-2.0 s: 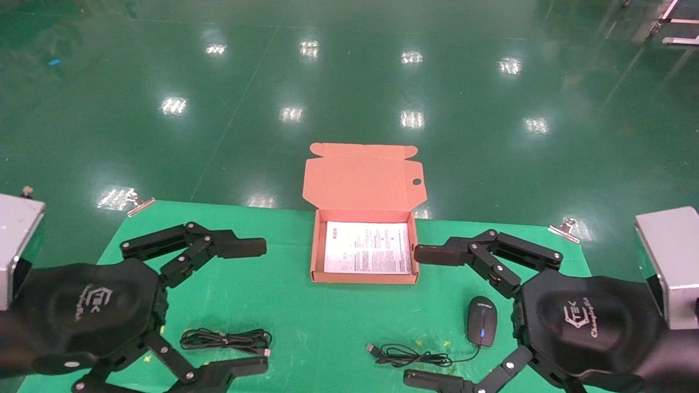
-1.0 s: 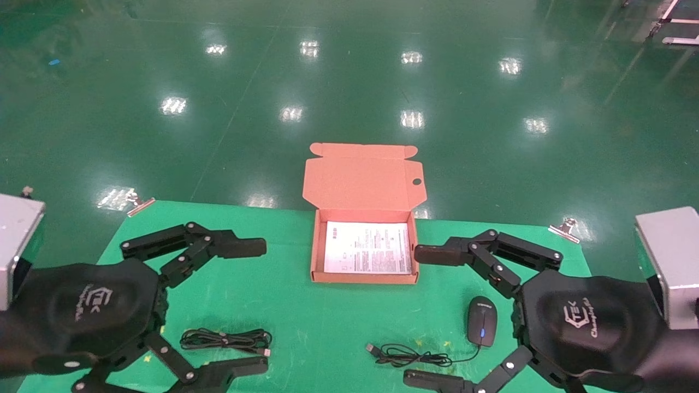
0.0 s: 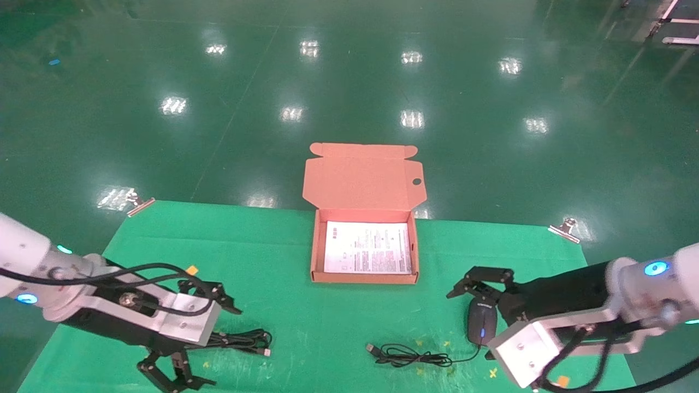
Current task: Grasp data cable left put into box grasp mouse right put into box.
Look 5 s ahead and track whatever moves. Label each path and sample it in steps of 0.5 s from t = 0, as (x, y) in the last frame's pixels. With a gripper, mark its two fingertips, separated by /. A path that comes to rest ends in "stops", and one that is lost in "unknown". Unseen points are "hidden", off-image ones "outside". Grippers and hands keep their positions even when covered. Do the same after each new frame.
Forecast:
black coiled data cable: (226, 341) (226, 341) (226, 341) (226, 341) (226, 341) (226, 341) (227, 340) (234, 308) (249, 229) (261, 163) (258, 148)
black wired mouse: (482, 322) (482, 322) (482, 322) (482, 322) (482, 322) (482, 322) (482, 322) (471, 295) (446, 227) (424, 172) (417, 172)
left gripper: (241, 312)/(215, 383) (230, 312)/(214, 373) (230, 314)/(220, 366) (232, 316)/(224, 364) (230, 316)/(223, 364) (228, 326)/(225, 355) (227, 336)/(226, 346) (233, 306)/(232, 312) (249, 226)/(248, 233) (261, 160)/(260, 167) (261, 146)/(260, 153)
right gripper: (447, 296)/(470, 368) (444, 318)/(465, 382) (436, 329)/(453, 386) (427, 331)/(444, 383) (423, 332)/(439, 381) (424, 341)/(434, 372) (426, 352)/(430, 363) (426, 310)/(428, 317) (422, 198)/(424, 205) (414, 107)/(415, 115) (388, 102)/(390, 110)

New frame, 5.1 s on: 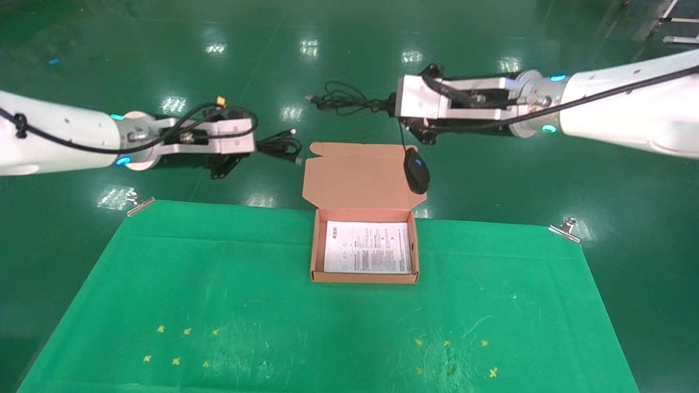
black coiled data cable: (258, 145) (212, 177) (188, 184) (188, 184) (233, 190) (309, 200) (359, 226) (364, 230) (351, 249) stops
black wired mouse: (416, 171) (360, 207) (348, 230) (354, 264) (354, 264) (360, 264) stops
left gripper: (261, 143)/(260, 150) (218, 174)/(217, 181) (194, 182)/(193, 189) (196, 182)/(194, 189) (241, 188)/(241, 194) (318, 196)/(318, 203) (360, 222)/(360, 228) (365, 224)/(365, 233) (351, 198)/(346, 233) (336, 192)/(345, 234) (321, 186)/(343, 236)
right gripper: (383, 102)/(384, 109) (343, 145)/(344, 152) (329, 187)/(330, 193) (354, 217)/(353, 223) (391, 208)/(386, 222) (444, 190)/(434, 217) (505, 169)/(486, 216) (510, 168)/(489, 222) (505, 120)/(483, 179) (482, 137)/(457, 196) (459, 155)/(432, 213)

